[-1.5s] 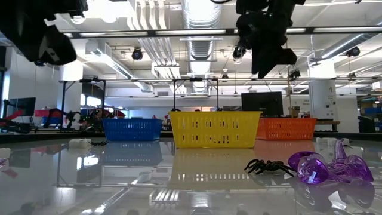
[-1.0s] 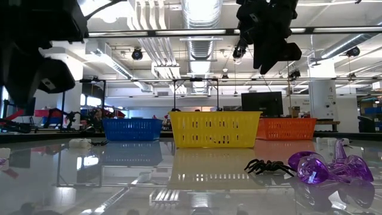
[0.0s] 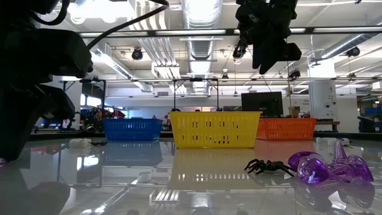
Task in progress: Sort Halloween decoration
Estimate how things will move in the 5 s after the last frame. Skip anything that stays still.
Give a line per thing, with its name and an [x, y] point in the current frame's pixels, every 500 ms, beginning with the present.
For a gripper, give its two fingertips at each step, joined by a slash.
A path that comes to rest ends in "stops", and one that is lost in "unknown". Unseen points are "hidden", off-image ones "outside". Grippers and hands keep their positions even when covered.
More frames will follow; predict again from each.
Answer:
small purple decoration: [2, 161] [6, 151] [10, 140] [73, 94] [113, 85] [121, 100] [126, 111] [131, 112] hidden hidden hidden
robot's left gripper: [5, 161]/outside outside [7, 138]/[7, 138] [73, 90]/[73, 90] [112, 83]/[112, 83] [120, 97]/[120, 97] [127, 111]/[127, 111] [130, 111]/[131, 110] [131, 98]/[132, 97] [129, 73]/[130, 72] [126, 70]/[127, 69]
robot's right gripper: [256, 69]/[261, 74] [256, 69]/[261, 74] [256, 69]/[261, 74] [256, 68]/[262, 73] [256, 72]/[260, 75] [256, 72]/[260, 75] [255, 76]/[260, 78] [262, 78]/[266, 80] [281, 82]/[286, 82] [291, 87]/[299, 86] [329, 123]/[333, 121]

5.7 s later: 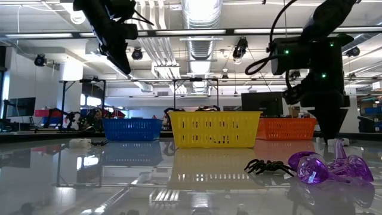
white plastic fangs: [326, 142] [310, 130] [294, 118] [281, 108] [286, 110] hidden hidden hidden hidden hidden hidden
robot's left gripper: [128, 73]/[129, 72] [130, 72]/[131, 71] [130, 72]/[131, 71] [130, 72]/[131, 71] [130, 72]/[131, 71] [130, 72]/[131, 71] [130, 72]/[131, 71] [128, 73]/[129, 71] [128, 67]/[127, 62] [122, 64]/[120, 59] [117, 65]/[114, 60]
robot's right gripper: [330, 147]/[332, 145] [326, 145]/[327, 144] [298, 119]/[298, 119] [281, 107]/[281, 107] [286, 109]/[286, 109] [283, 109]/[284, 109] [280, 108]/[284, 108] [278, 107]/[283, 107] [274, 106]/[278, 108] [272, 98]/[277, 102] [251, 49]/[257, 62]

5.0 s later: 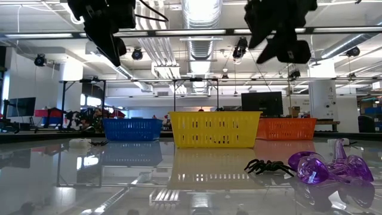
black toy spider: [270, 167] [270, 167] [270, 167] [270, 167] [271, 167] [273, 167] [271, 161] [241, 129] [213, 99] [201, 91] [210, 112]
translucent purple pumpkin: [314, 168] [314, 168] [314, 168] [314, 168] [314, 168] [315, 168] [320, 170] [326, 172] [331, 174] stops
robot's left gripper: [117, 65]/[114, 60] [115, 64]/[112, 59] [111, 64]/[107, 58] [111, 63]/[107, 58] [111, 63]/[107, 58] [111, 63]/[108, 58] [111, 63]/[108, 58] [111, 64]/[107, 58] [111, 64]/[107, 58] [108, 64]/[104, 59] [107, 65]/[103, 60]
robot's right gripper: [251, 49]/[257, 62] [247, 43]/[255, 64] [255, 97]/[258, 109] [258, 148]/[257, 152] [273, 164]/[271, 166] [278, 182]/[278, 181] [278, 173]/[278, 173] [241, 128]/[241, 128] [212, 92]/[212, 92] [200, 88]/[201, 88] [210, 109]/[210, 109]

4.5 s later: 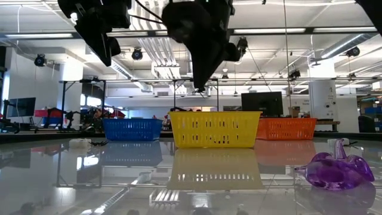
black toy spider: [201, 91] [210, 112] [211, 131] [209, 140] stops
robot's left gripper: [108, 64]/[104, 59] [107, 65]/[103, 60] [106, 65]/[102, 60] [103, 66]/[99, 61] [70, 90]/[65, 85] [74, 96]/[69, 91] [87, 93]/[79, 85] [90, 117]/[78, 113] [79, 139]/[68, 136] [77, 148]/[65, 146] [73, 148]/[72, 148]
robot's right gripper: [200, 88]/[201, 88] [210, 109]/[210, 109] [209, 117]/[209, 118] [204, 116]/[208, 117] [209, 90]/[214, 92] [231, 54]/[236, 58] [237, 55]/[241, 58] [237, 55]/[241, 58] [238, 52]/[242, 55] stops

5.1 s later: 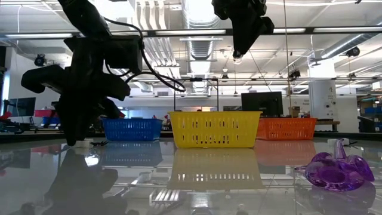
white plastic fangs: [79, 144] [90, 121] [113, 93] [146, 61] [155, 48] [157, 46] [159, 44] [160, 43] [166, 51] [186, 67] [222, 86]
robot's left gripper: [73, 148]/[72, 148] [80, 132]/[80, 132] [113, 88]/[113, 88] [141, 65]/[141, 65] [151, 51]/[151, 51] [153, 51]/[153, 51] [157, 48]/[157, 48] [158, 48]/[158, 48] [159, 51]/[159, 51] [154, 59]/[151, 57] [147, 64]/[144, 62]
robot's right gripper: [238, 51]/[243, 54] [238, 51]/[243, 54] [232, 47]/[235, 52] [188, 22]/[189, 29] [166, 43]/[167, 48] [159, 39]/[161, 44] [161, 43]/[163, 47] [163, 46]/[163, 47] [164, 48]/[165, 48] [192, 69]/[192, 69] [225, 85]/[225, 85]

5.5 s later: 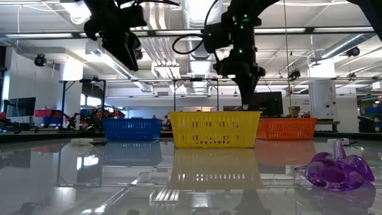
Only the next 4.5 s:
robot's left gripper: [136, 70]/[133, 70] [129, 73]/[126, 72] [129, 74]/[127, 74] [126, 75]/[125, 75] stops
robot's right gripper: [247, 103]/[248, 103] [263, 97]/[264, 97] [277, 114]/[279, 114] [273, 115]/[275, 116] [258, 108]/[259, 109] [238, 105]/[240, 106] [223, 101]/[224, 102] [219, 110]/[219, 111] [218, 124]/[218, 124] [220, 130]/[220, 130]

